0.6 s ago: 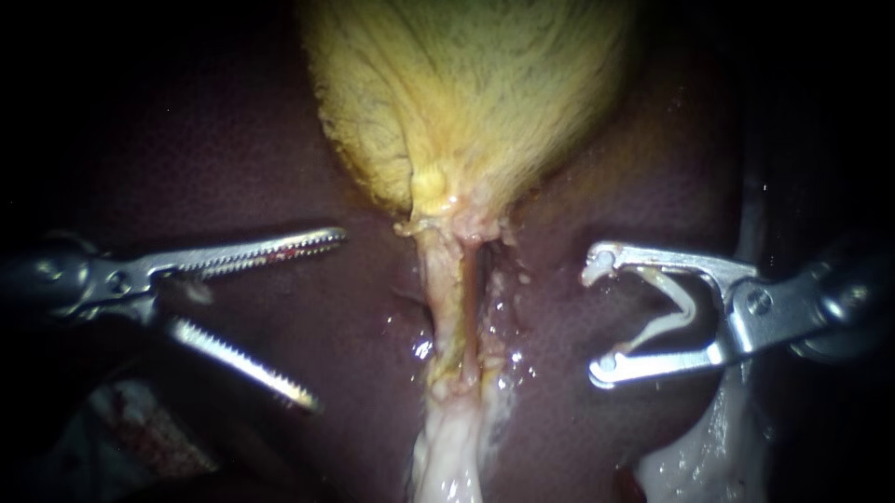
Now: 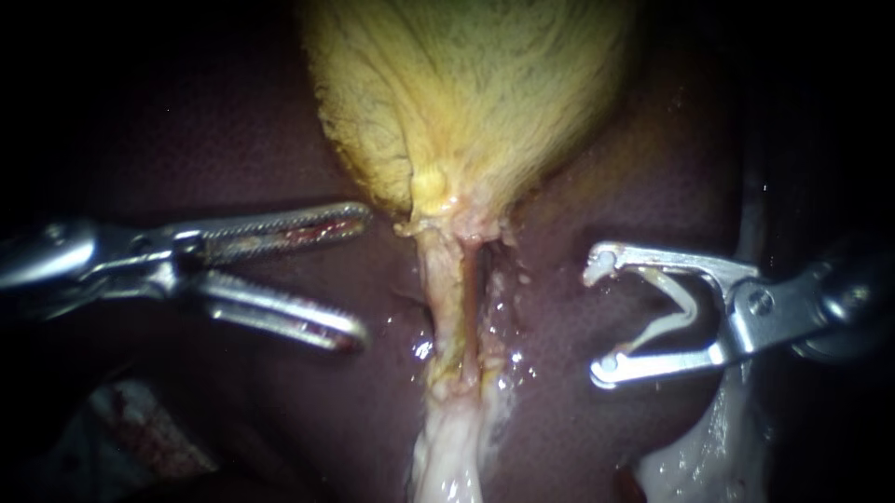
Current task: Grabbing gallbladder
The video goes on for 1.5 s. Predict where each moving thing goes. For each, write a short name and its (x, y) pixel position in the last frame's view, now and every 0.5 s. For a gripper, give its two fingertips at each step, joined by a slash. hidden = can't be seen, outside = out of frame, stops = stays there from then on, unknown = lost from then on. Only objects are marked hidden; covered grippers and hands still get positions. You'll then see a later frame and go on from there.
left gripper: (366, 215)/(364, 335) (406, 208)/(410, 250) (436, 187)/(443, 224) (442, 190)/(446, 197)

